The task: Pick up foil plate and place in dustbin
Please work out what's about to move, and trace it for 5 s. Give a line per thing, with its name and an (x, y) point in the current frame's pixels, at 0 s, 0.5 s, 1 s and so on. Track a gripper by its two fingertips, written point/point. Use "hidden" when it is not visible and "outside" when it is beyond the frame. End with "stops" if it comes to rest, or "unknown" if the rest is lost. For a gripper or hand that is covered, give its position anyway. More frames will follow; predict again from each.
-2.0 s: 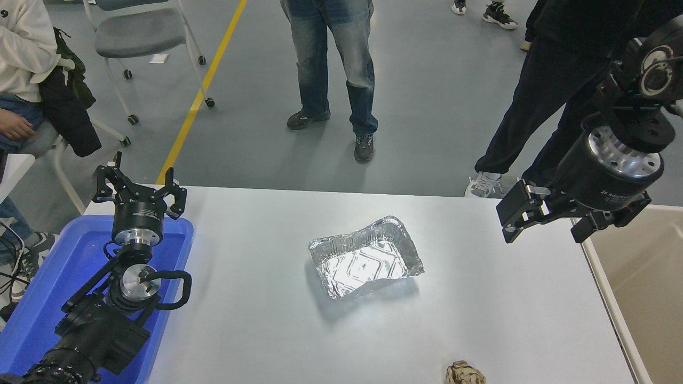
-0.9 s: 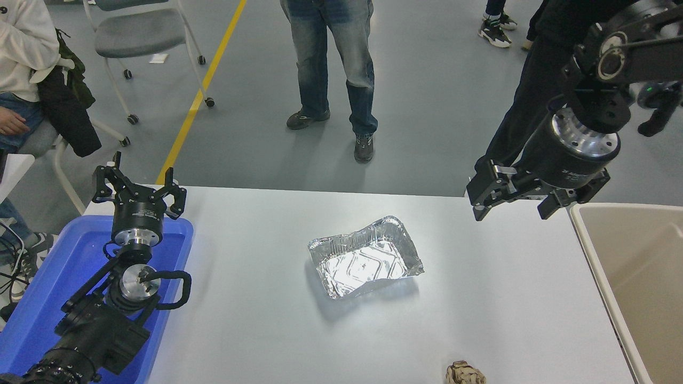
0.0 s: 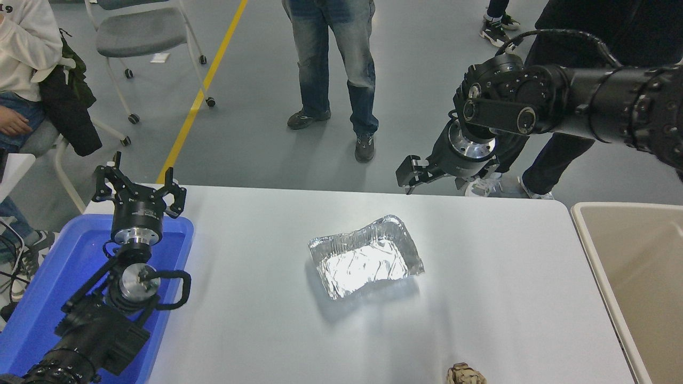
aluminium foil tray: (365, 257) (365, 257) (365, 257) (365, 257) (365, 257) (365, 257) (365, 257) (365, 257) (360, 258) (353, 258) (343, 239)
robot's right gripper: (414, 191)/(461, 187) (422, 204)/(464, 198) (409, 209)/(449, 208) (401, 231)/(439, 231) (402, 244)/(438, 243) (405, 249)/(429, 247) (404, 250)/(421, 248) (402, 247)/(416, 246) (407, 248)/(407, 248) (403, 245)/(403, 245) (386, 226)/(386, 226)

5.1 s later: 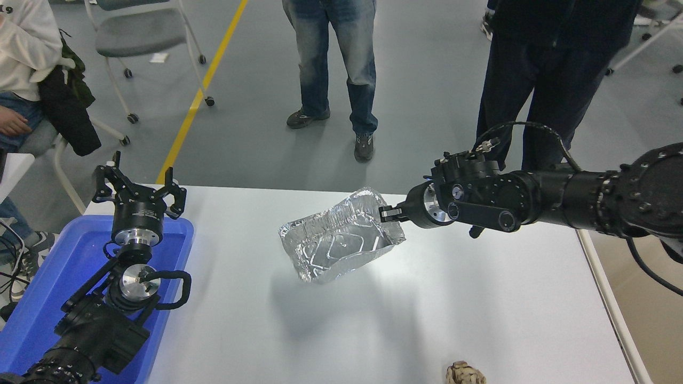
aluminium foil tray: (341, 236) (390, 176) (468, 124) (603, 83) hidden hidden (680, 220) (677, 269) hidden hidden hidden
robot's right gripper: (392, 217)/(392, 217) (442, 154)/(442, 154) (534, 95)/(534, 95) outside outside outside outside outside outside outside outside

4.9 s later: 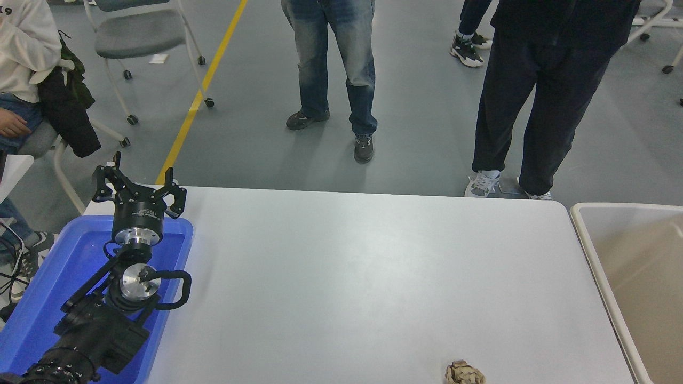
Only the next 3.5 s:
robot's right gripper: outside (678, 140)/outside (621, 93)/(658, 126) (544, 80)/(594, 97) (479, 113)/(535, 116) (444, 170)/(503, 160) (469, 204)/(533, 191) (490, 200)/(558, 207)

